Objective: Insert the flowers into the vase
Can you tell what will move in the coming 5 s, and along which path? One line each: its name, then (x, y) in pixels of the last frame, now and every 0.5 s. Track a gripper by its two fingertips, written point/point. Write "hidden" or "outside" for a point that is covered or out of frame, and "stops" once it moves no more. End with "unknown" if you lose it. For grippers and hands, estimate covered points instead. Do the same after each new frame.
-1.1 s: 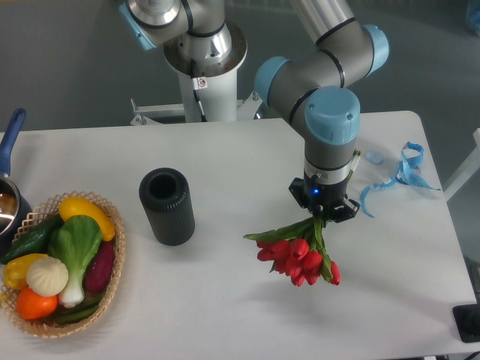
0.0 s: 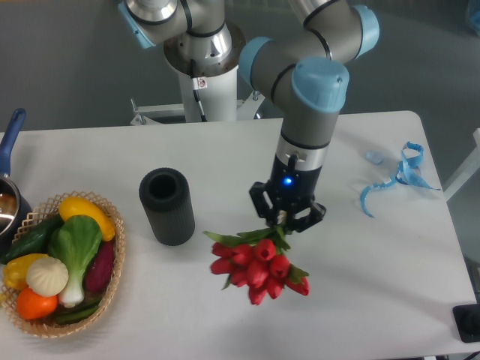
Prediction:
red tulip bouquet: (260, 260) (212, 230) (177, 172) (155, 122) (148, 126) (147, 137) (147, 148) (159, 165) (152, 167) stops
gripper: (275, 237)/(275, 237) (207, 236)/(207, 236) (173, 177)/(173, 177) (146, 155)/(145, 154) (146, 163)/(145, 161) (148, 172)/(145, 168) (154, 184)/(145, 174) (181, 195)/(153, 162) (210, 195)/(179, 165) (272, 187)/(236, 165) (337, 177)/(295, 164)

